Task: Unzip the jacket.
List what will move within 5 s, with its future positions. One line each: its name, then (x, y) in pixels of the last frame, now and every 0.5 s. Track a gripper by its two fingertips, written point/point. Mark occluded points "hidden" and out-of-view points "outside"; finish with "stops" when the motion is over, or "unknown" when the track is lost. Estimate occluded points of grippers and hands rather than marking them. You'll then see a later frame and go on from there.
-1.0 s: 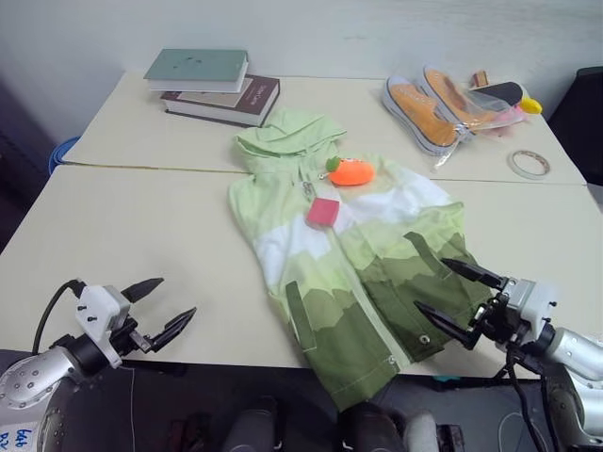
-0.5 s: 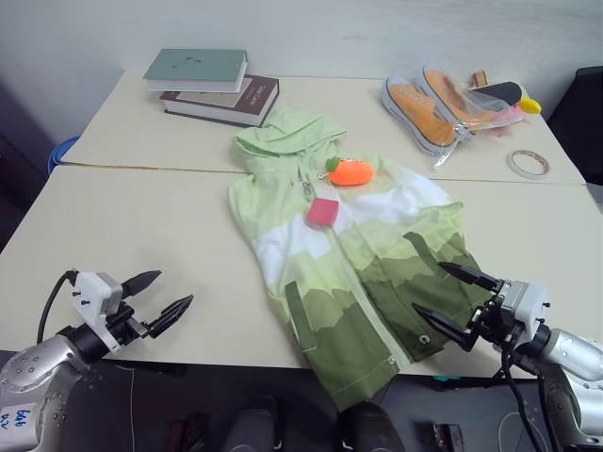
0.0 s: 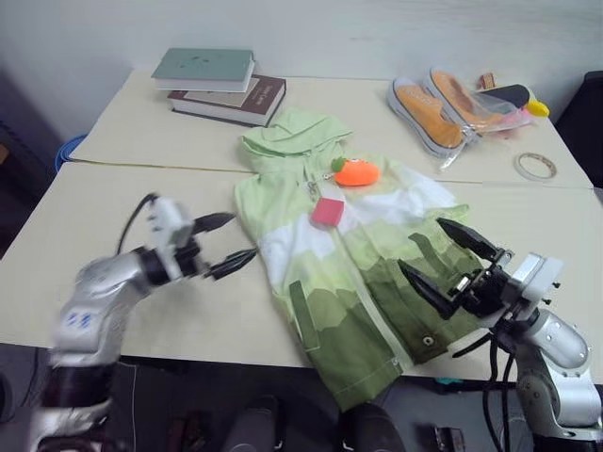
pink foam block: (327, 213) (322, 213) (305, 188) (189, 210) (111, 264) (109, 264) (107, 265) (107, 265) (112, 261) (107, 263) (106, 264)
green hooded jacket: (356, 252) (351, 252) (344, 250) (342, 251) (350, 252) (356, 257) (363, 261) (364, 268) (368, 273) stops
orange carrot zipper charm: (355, 171) (350, 171) (342, 170) (340, 170) (349, 171) (344, 177) (339, 183) (329, 204) (332, 209) (328, 210) (324, 209)
green book: (204, 70) (196, 70) (187, 71) (184, 72) (195, 71) (190, 73) (186, 75) (184, 76) (191, 75) (185, 75) (181, 72)
brown book: (228, 99) (220, 99) (212, 99) (209, 100) (220, 100) (214, 103) (208, 106) (206, 108) (212, 107) (207, 107) (203, 104)
left gripper: (236, 216)/(258, 250) (334, 200)/(346, 227) (307, 178)/(319, 185) (197, 173)/(221, 189) (126, 192)/(165, 221) (181, 229)/(206, 248) (236, 265)/(248, 276) (282, 320)/(286, 328) (289, 321)/(291, 347) (267, 244)/(276, 281) (287, 223)/(296, 261)
right gripper: (436, 218)/(398, 260) (444, 232)/(402, 264) (438, 230)/(396, 264) (436, 240)/(402, 277) (468, 257)/(437, 286) (483, 251)/(463, 271) (498, 245)/(489, 255) (514, 227)/(506, 234) (547, 221)/(519, 238) (443, 204)/(419, 229) (345, 200)/(327, 216)

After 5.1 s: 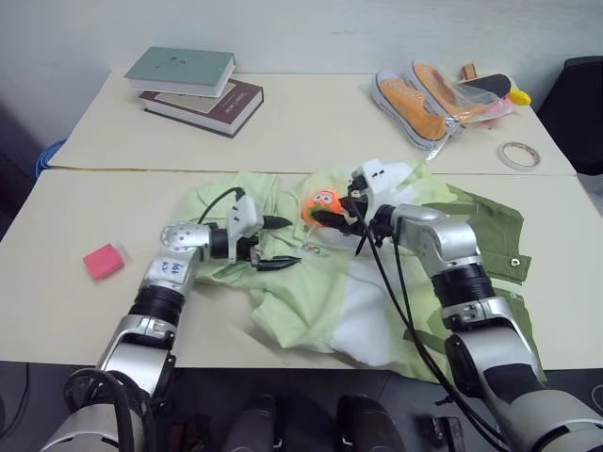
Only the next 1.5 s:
orange carrot zipper charm: (323, 209) (367, 208) (586, 250) (595, 239)
green book: (181, 72) (186, 72) (180, 90) (185, 89)
brown book: (203, 104) (206, 105) (201, 120) (204, 118)
left gripper: (293, 223)/(301, 260) (294, 229)/(305, 263) (280, 234)/(293, 265) (278, 233)/(292, 262)
right gripper: (328, 201)/(310, 214) (371, 203)/(363, 211) (586, 244)/(579, 250) (597, 234)/(592, 241)

